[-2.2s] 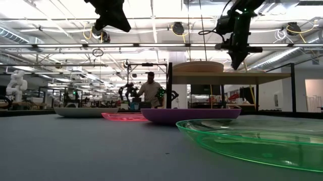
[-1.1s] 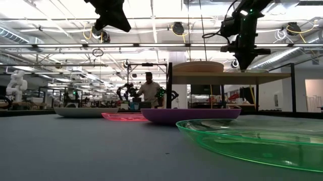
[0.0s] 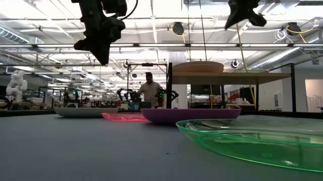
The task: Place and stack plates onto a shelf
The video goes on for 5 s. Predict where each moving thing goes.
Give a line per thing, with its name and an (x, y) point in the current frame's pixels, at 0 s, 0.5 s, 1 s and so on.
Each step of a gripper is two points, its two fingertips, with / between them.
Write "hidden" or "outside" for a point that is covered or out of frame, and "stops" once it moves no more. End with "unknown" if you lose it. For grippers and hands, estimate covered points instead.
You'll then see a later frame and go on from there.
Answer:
grey plate: (86, 112) (86, 112) (86, 112) (86, 112) (85, 111) (88, 111) (91, 112) (95, 112) (102, 98) (110, 69) (124, 47)
robot's left gripper: (104, 65)/(107, 64) (85, 71)/(94, 71) (72, 80)/(81, 81) (67, 93)/(76, 94) (49, 104)/(59, 105) (54, 109)/(60, 109) (63, 113)/(69, 112) (68, 112)/(69, 112) (74, 101)/(75, 101) (85, 77)/(86, 77) (100, 52)/(101, 51)
robot's right gripper: (225, 29)/(225, 29) (210, 19)/(210, 19) (210, 18)/(210, 18) (211, 15)/(211, 15) (211, 14)/(211, 14) (211, 15)/(211, 15) (210, 17)/(210, 17) (210, 17)/(210, 17) (210, 17)/(210, 17) (211, 17)/(211, 17) (216, 22)/(216, 22)

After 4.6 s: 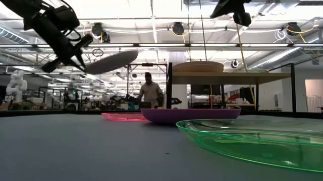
grey plate: (112, 62) (127, 43) (142, 24) (157, 8) (174, 6) (191, 16) (195, 36) (198, 53) (199, 59) (199, 63) (200, 64)
robot's left gripper: (88, 74)/(89, 73) (103, 47)/(103, 47) (120, 27)/(121, 26) (141, 23)/(142, 22) (160, 19)/(160, 18) (173, 32)/(173, 31) (178, 51)/(178, 50) (176, 60)/(176, 60) (175, 64)/(177, 63) (175, 64)/(177, 63) (173, 66)/(178, 62)
robot's right gripper: (212, 18)/(212, 18) (217, 23)/(217, 23) (223, 21)/(223, 21) (228, 13)/(228, 13) (241, 12)/(241, 12) (252, 11)/(252, 11) (252, 14)/(252, 14) (253, 13)/(253, 13) (257, 12)/(257, 12) stops

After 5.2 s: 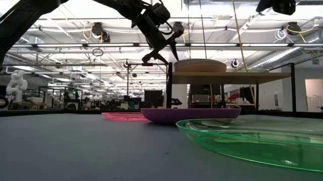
robot's left gripper: (172, 66)/(179, 61) (172, 61)/(179, 55) (178, 55)/(179, 55) (180, 62)/(180, 62) (177, 64)/(177, 64) (176, 68)/(176, 67) (177, 65)/(177, 65) (169, 46)/(169, 46) (149, 48)/(149, 48) (171, 28)/(171, 28) (181, 40)/(181, 40)
robot's right gripper: (257, 12)/(257, 12) (256, 11)/(256, 11) (256, 11)/(256, 11) (256, 11)/(256, 11) (256, 11)/(256, 11) (256, 11)/(256, 11) (253, 22)/(253, 22) (242, 34)/(242, 34) (246, 34)/(246, 34) (245, 24)/(245, 24) (257, 27)/(257, 27)

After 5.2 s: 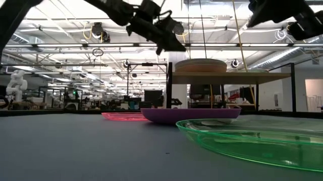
robot's left gripper: (185, 49)/(185, 49) (182, 53)/(182, 53) (171, 45)/(171, 45) (177, 21)/(177, 21) (178, 19)/(178, 19) (177, 20)/(177, 20) (163, 32)/(163, 32) (157, 32)/(157, 32) (153, 13)/(153, 13) outside outside
robot's right gripper: (249, 27)/(249, 27) (213, 18)/(213, 18) (229, 40)/(229, 40) (231, 59)/(231, 59) (226, 66)/(226, 66) (225, 64)/(225, 64) (224, 46)/(224, 46) (238, 37)/(238, 37) (273, 32)/(273, 33) (292, 58)/(296, 71) (312, 84)/(321, 101)

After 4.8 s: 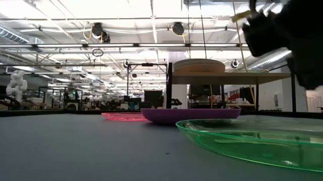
green transparent plate: (262, 142) (262, 142) (262, 142) (262, 142) (262, 142) (259, 143) (255, 145) (255, 145) (255, 145) (254, 146) (249, 121)
robot's right gripper: (301, 66)/(307, 84) (311, 94)/outside (310, 101)/outside (296, 98)/(310, 118) (302, 109)/(318, 132) (307, 122)/(317, 136) (312, 130)/(312, 130) (309, 130)/(310, 131) (290, 118)/(303, 136) (287, 122)/(297, 135) (293, 131)/(294, 131)

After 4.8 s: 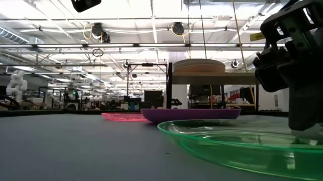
green transparent plate: (252, 147) (245, 83) (211, 27) (193, 11) (187, 11) (196, 10) (214, 20) (236, 32) (243, 45) (242, 59) (246, 63)
robot's left gripper: outside outside outside outside (125, 5)/(125, 5) (127, 18)/(127, 18) stops
robot's right gripper: (294, 130)/(294, 131) (273, 105)/(273, 105) (236, 51)/(236, 51) (220, 31)/(220, 31) (211, 27)/(211, 27) (217, 21)/(217, 21) (236, 20)/(236, 20) (258, 30)/(258, 30) (264, 40)/(264, 40) (262, 56)/(262, 56) (267, 59)/(267, 59)

